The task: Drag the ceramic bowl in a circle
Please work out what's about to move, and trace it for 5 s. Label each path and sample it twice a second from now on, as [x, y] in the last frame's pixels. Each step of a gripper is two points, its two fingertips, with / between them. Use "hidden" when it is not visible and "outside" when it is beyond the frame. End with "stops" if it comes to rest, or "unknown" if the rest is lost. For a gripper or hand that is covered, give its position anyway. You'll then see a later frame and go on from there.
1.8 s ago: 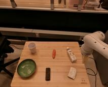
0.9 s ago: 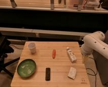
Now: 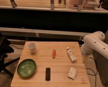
robot's right gripper: [84, 64]/[81, 51] [78, 63]/[74, 51] [76, 62]/[71, 50] [71, 62]/[64, 50] [68, 62]/[60, 50] [66, 61]/[57, 51] [61, 60]/[52, 51] [59, 60]/[49, 52] [58, 60]/[47, 53] [56, 61]/[45, 54] [55, 62]/[44, 55]

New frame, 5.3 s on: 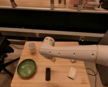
robot's right gripper: [54, 62]/[43, 56] [53, 64]/[41, 58] [52, 65]/[40, 60] [51, 67]/[39, 63] [50, 68]/[37, 65] [49, 69]/[36, 66] [47, 69]/[34, 68] [45, 70]/[32, 69] [44, 70]/[31, 70] [43, 70]/[31, 70] [43, 69]/[31, 70]

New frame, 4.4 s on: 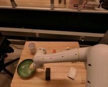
robot's right gripper: [44, 70]/[31, 70] [43, 69]/[31, 70] [43, 69]/[31, 70] [43, 69]/[31, 70] [43, 70]/[31, 70] [43, 70]/[31, 71] [43, 71]/[31, 71] [43, 71]/[31, 71] [43, 71]/[31, 71] [41, 72]/[33, 72] [38, 70]/[36, 71]

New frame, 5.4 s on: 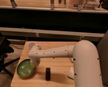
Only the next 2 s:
green ceramic bowl: [26, 68] [28, 64] [30, 63] [31, 64] [31, 64]
robot's right gripper: [36, 68]/[35, 68] [38, 65]/[37, 65] [39, 64]/[38, 64] stops

